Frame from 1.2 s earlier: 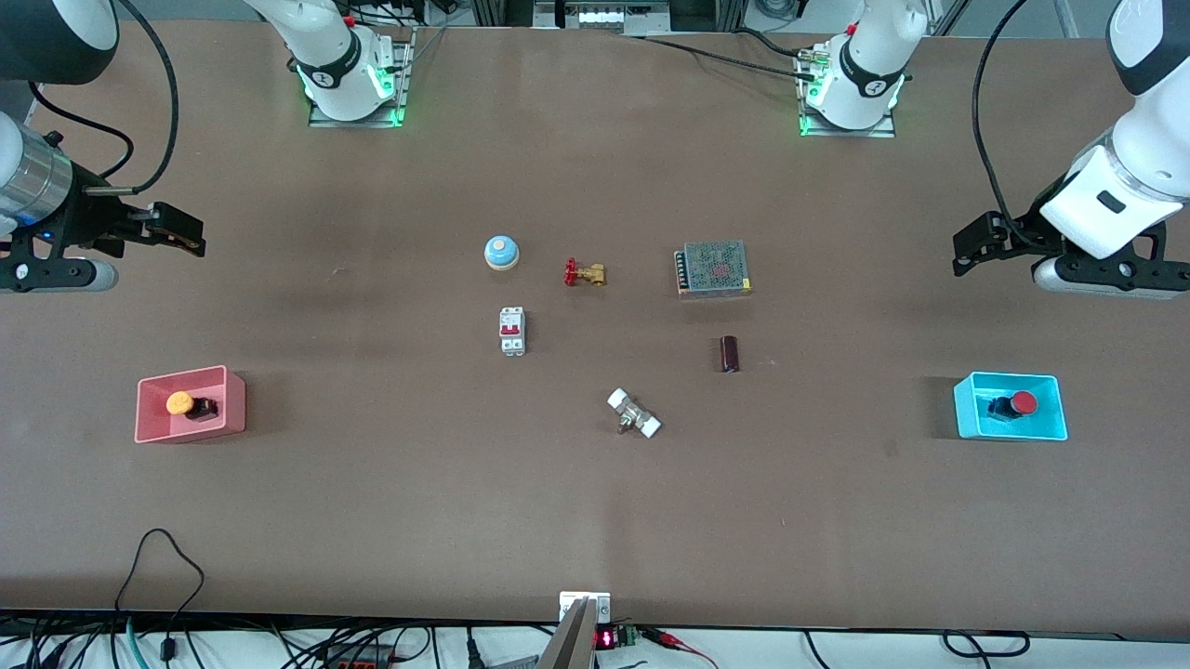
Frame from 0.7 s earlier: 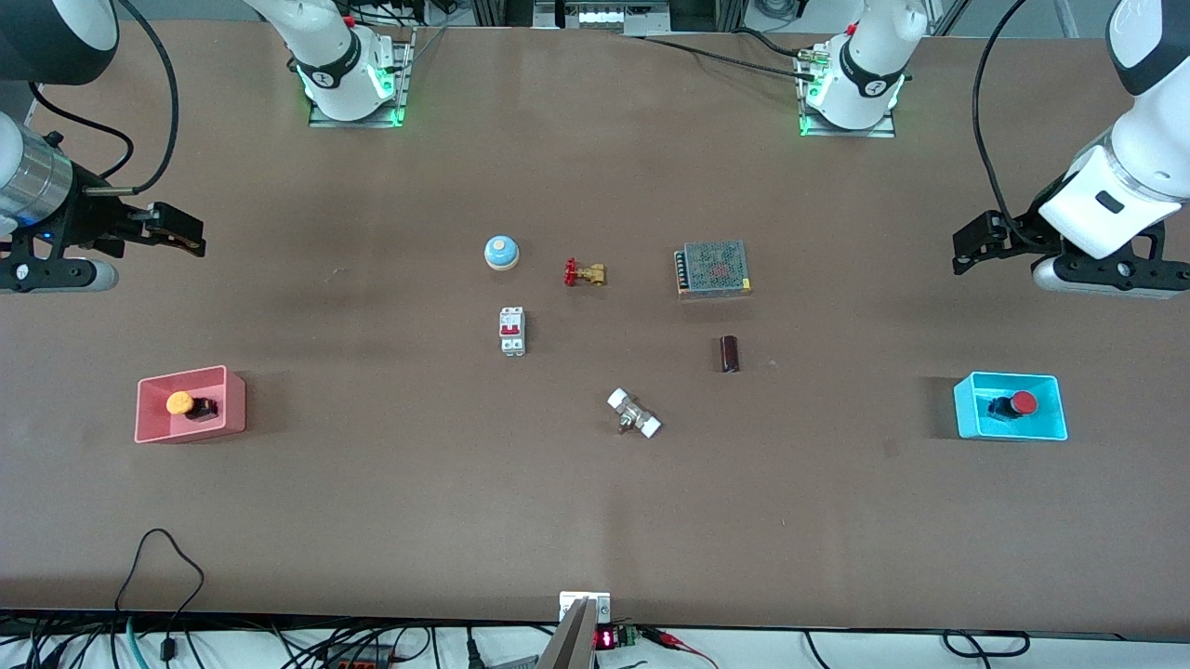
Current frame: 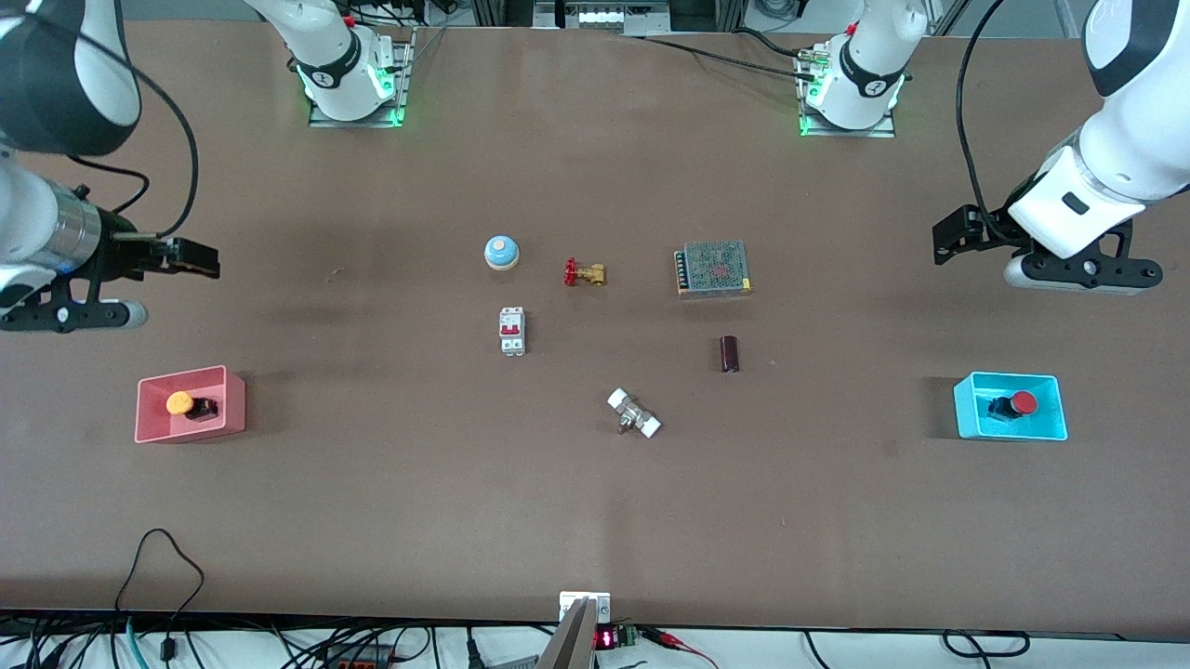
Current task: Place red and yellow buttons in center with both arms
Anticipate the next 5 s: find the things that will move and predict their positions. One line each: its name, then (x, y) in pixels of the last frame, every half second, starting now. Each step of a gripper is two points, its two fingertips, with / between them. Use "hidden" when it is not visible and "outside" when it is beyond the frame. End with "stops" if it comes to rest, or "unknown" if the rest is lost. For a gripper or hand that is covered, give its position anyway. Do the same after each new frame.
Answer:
yellow push button: (190, 405) (190, 405) (190, 405) (190, 405) (190, 405) (190, 405) (190, 405) hidden hidden hidden (180, 351)
robot's left gripper: (939, 259)/(1011, 264) (952, 290)/(1020, 291) (1008, 389)/(1069, 386) (995, 408)/(1051, 408) (986, 410)/(1035, 411) (990, 415)/(1015, 416) (1013, 404)/(1041, 407) (905, 376)/(931, 379) (819, 368)/(842, 370) (798, 361)/(820, 362) (798, 361)/(820, 362)
robot's right gripper: (144, 273)/(213, 271) (101, 354)/(164, 347) (115, 403)/(176, 395) (140, 409)/(198, 401) (146, 412)/(202, 403) (157, 416)/(213, 405) (161, 415)/(216, 403) (171, 415)/(212, 406) (182, 414)/(203, 409) (178, 410)/(198, 405) (174, 367)/(195, 360)

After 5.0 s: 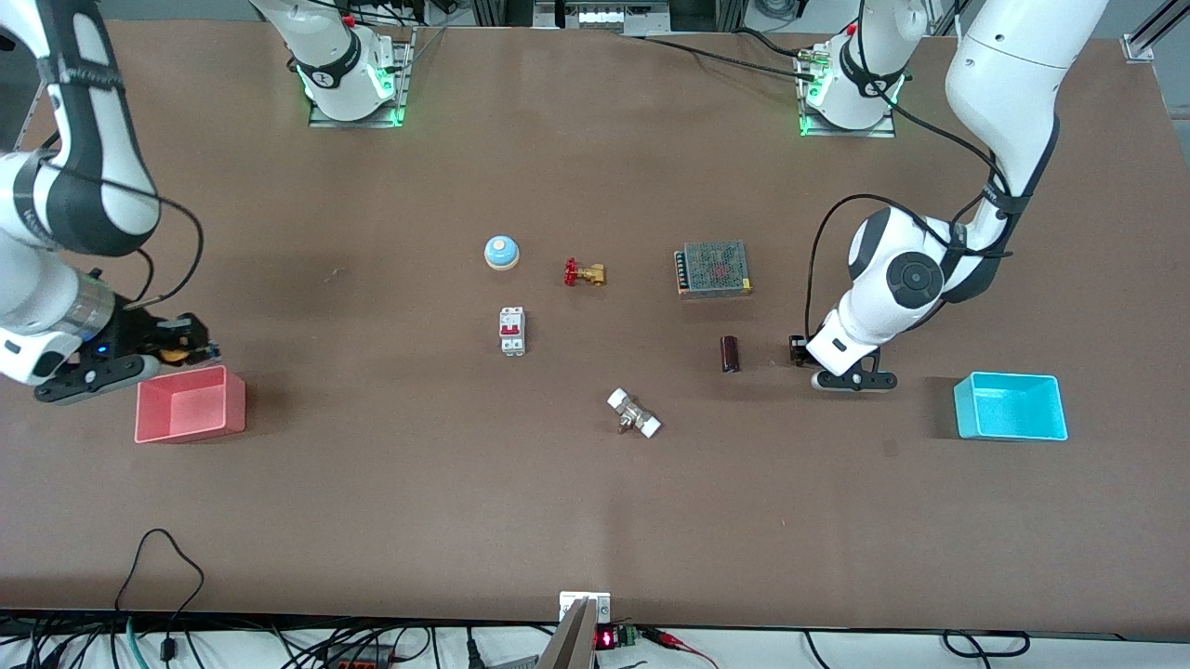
yellow push button: (180, 351) (286, 349) (372, 346) (402, 342) (413, 344) stops
robot's left gripper: (798, 361)/(820, 362) (798, 361)/(820, 362) (791, 368)/(829, 369) (829, 355)/(884, 354) (903, 319)/(975, 321) (936, 306)/(1009, 318) (957, 281)/(1030, 297) (1001, 275)/(1077, 285) (962, 272)/(1036, 284) stops
robot's right gripper: (180, 363)/(202, 356) (303, 356)/(324, 353) (371, 355)/(391, 354) (395, 352)/(414, 352) (402, 354)/(421, 353) (403, 354)/(422, 353) (393, 356)/(430, 355) (337, 355)/(391, 355) (179, 305)/(244, 301) (94, 213)/(165, 214) (112, 225)/(184, 223)

